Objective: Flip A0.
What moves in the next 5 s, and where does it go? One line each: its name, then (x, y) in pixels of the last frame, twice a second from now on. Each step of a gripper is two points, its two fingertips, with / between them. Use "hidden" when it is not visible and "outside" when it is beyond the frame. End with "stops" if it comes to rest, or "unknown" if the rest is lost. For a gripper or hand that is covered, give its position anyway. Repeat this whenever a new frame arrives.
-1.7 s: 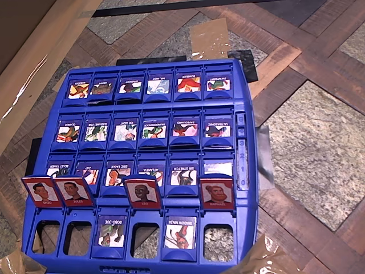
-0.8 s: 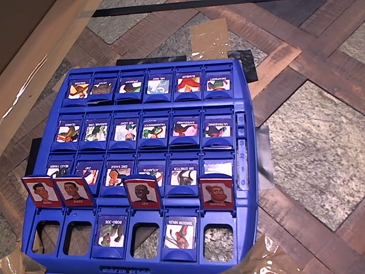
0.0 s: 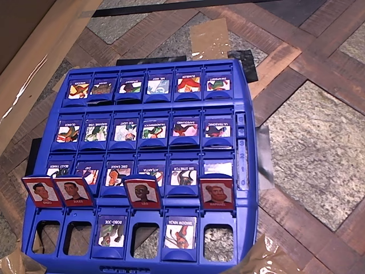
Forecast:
blue flip tile with Enzo character card: (43, 192) (43, 192) (43, 192) (43, 192) (43, 192) (43, 192) (43, 193) (43, 213) (43, 232) stops
red robot gripper: outside outside outside outside (42, 174)/(36, 178) (43, 169)/(38, 172) (40, 176)/(34, 179) (25, 197)/(19, 202) (13, 215)/(6, 221) outside outside

